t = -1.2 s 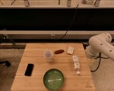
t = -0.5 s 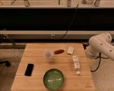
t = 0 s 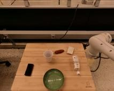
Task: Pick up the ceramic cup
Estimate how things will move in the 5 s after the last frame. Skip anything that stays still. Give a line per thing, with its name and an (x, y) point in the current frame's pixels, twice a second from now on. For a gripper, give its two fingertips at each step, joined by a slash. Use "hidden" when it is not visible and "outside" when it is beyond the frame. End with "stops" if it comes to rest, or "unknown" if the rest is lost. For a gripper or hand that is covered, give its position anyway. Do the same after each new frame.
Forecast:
robot's right gripper: (88, 66)/(85, 53) (88, 66)/(84, 53) (80, 63)/(76, 51) (74, 62)/(69, 50) (70, 61)/(63, 50) (66, 61)/(59, 50) (63, 61)/(55, 51) (59, 62)/(51, 52) (55, 63)/(47, 54) (55, 63)/(46, 56) (55, 64)/(46, 57)

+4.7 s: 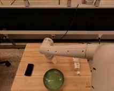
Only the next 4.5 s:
robot's right gripper: (55, 64)/(46, 56) (55, 64)/(46, 57) (55, 65)/(47, 58) (56, 66)/(47, 59) (56, 66)/(47, 59) (54, 65)/(49, 61) (52, 62)/(51, 61) (51, 61)/(51, 60) (51, 59)/(51, 59) (50, 58)/(50, 58)

